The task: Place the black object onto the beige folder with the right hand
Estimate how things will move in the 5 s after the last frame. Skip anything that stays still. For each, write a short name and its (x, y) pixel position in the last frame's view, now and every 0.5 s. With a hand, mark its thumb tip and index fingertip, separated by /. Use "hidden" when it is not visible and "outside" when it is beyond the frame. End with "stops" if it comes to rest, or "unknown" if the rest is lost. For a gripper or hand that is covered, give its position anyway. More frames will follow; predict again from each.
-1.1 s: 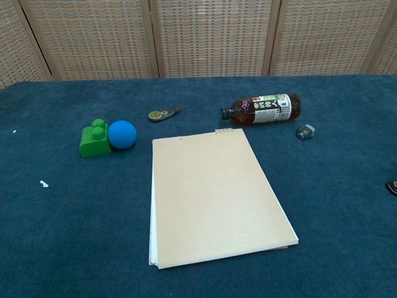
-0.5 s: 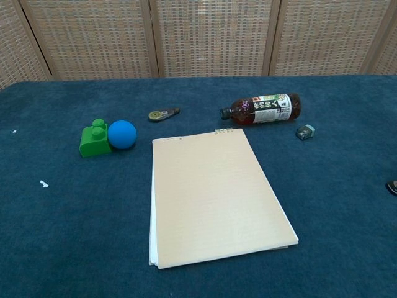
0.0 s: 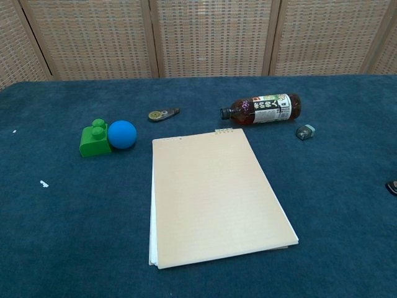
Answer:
black stapler: (393, 188) (393, 188) (393, 188) (393, 188) (387, 176) (350, 159) (287, 169) (235, 190) (218, 212) (218, 221) (218, 221)
right robot hand: outside outside outside outside outside outside (305, 178)/(294, 156) (253, 198)/(243, 177) (232, 217)/(221, 197) (252, 215)/(213, 160) (344, 184)/(303, 112)

